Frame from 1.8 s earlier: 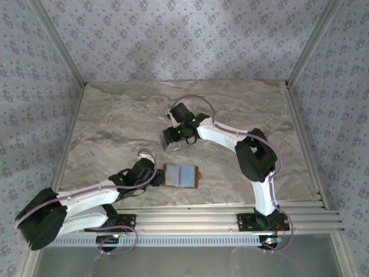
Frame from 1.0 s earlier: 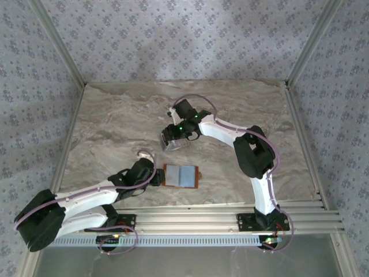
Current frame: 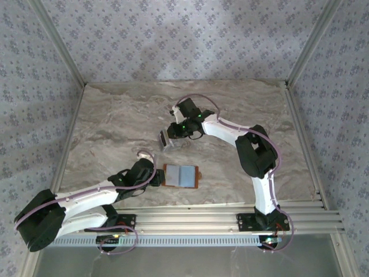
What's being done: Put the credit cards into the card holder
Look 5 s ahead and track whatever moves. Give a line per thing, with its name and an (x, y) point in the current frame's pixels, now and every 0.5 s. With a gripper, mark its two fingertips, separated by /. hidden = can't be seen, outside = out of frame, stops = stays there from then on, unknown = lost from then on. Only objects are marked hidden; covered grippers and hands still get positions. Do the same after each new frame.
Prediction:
pale patterned credit card: (168, 136) (170, 131) (179, 132) (185, 146) (189, 166) (187, 173) (186, 177) (186, 178) (185, 178) (183, 178) (180, 178)
robot's right gripper: (169, 136)/(171, 135) (173, 132)/(174, 131) (182, 127)/(183, 127) (191, 150)/(192, 150) (194, 168)/(195, 168) (191, 173)/(192, 173) (190, 178)/(190, 178) (191, 179)/(191, 179) (191, 179)/(191, 180) (187, 177)/(187, 177) (184, 177)/(184, 177)

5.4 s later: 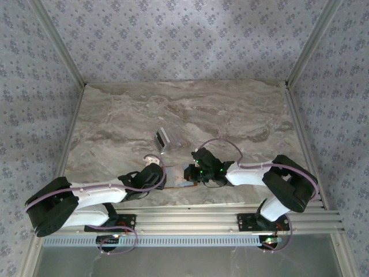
pale patterned credit card: (180, 177) (175, 176) (172, 176) stops
robot's right gripper: (185, 175)/(185, 175) (179, 176)/(180, 176) (176, 177)/(176, 177) (172, 179)/(176, 178) (175, 178)/(185, 176) (180, 166)/(186, 164) (183, 168)/(190, 166) (184, 166)/(186, 165) (183, 167)/(183, 167) (176, 167)/(176, 167) (172, 172)/(177, 170)

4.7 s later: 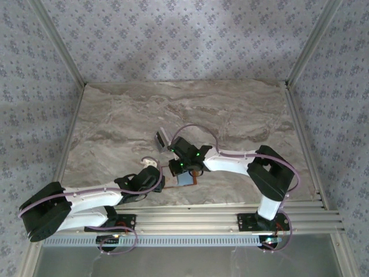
robot's right gripper: (172, 169)/(173, 168) (178, 170)/(184, 168) (182, 166)/(189, 164) (184, 165)/(187, 164) (182, 166)/(183, 165) (172, 170)/(173, 170) (167, 177)/(176, 174) (163, 177)/(175, 173) (163, 174)/(175, 170) (170, 170)/(181, 166) (168, 147)/(178, 144)

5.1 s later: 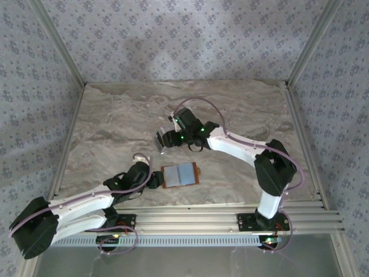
clear plastic card box: (167, 138) (167, 138) (169, 137) (172, 136) (176, 136) stops
pale credit card with red markings: (164, 137) hidden hidden (166, 137) (169, 136) (171, 136) (172, 135) (173, 134) (177, 132) (182, 130) (191, 142)
robot's left gripper: (153, 175)/(162, 175) (142, 165)/(151, 161) (147, 150)/(153, 147) (157, 143)/(162, 140) (161, 142)/(166, 140) (162, 141)/(167, 139) (162, 141)/(167, 139) (162, 141)/(167, 139) (162, 141)/(167, 139) (159, 141)/(164, 139) (157, 151)/(166, 150)
robot's right gripper: (166, 141)/(176, 138) (161, 141)/(170, 138) (164, 140)/(169, 139) (168, 140)/(173, 139) (170, 140)/(176, 139) (171, 139)/(177, 139) (172, 138)/(177, 138) (173, 136)/(176, 136) (179, 136)/(179, 136) (186, 132)/(186, 132) (195, 141)/(195, 141)

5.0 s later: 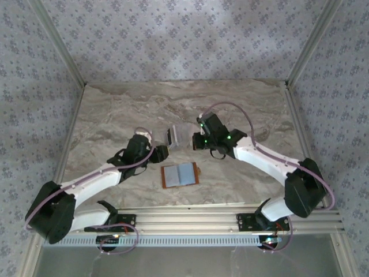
pale credit card with red markings: (191, 142) (187, 161) (184, 173) (184, 174) (184, 176) (183, 177) (181, 177) (180, 176) (179, 175) stops
robot's left gripper: (157, 151)/(166, 150) (157, 165)/(168, 166) (156, 169)/(166, 170) (156, 169)/(166, 170) (157, 169)/(165, 170) (157, 170)/(165, 170) (157, 170)/(165, 170) (154, 169)/(160, 170) stops
robot's right gripper: (195, 140)/(195, 140) (192, 167)/(192, 167) (189, 177)/(189, 177) (187, 178)/(187, 178) (189, 179)/(189, 179) (188, 180)/(189, 180) (186, 182)/(186, 182) (184, 181)/(184, 181) (183, 181)/(183, 181) (182, 177)/(182, 177) (183, 177)/(183, 177)

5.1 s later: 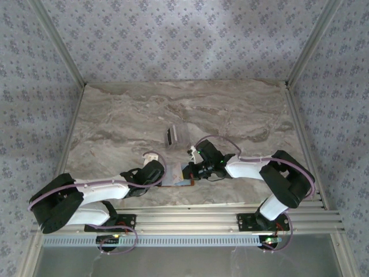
pale credit card with red markings: (178, 173) (177, 172) (174, 172) (172, 173) (173, 175) (175, 177) (175, 177) (173, 177) (169, 177) stops
robot's right gripper: (182, 177)/(182, 177) (181, 175)/(182, 175) (178, 178)/(179, 178) (176, 179)/(177, 179) (178, 180)/(178, 180) (180, 182)/(181, 182) (181, 183)/(181, 183) (177, 181)/(178, 181) (173, 181)/(173, 181) (173, 181)/(176, 181) (181, 171)/(187, 170)

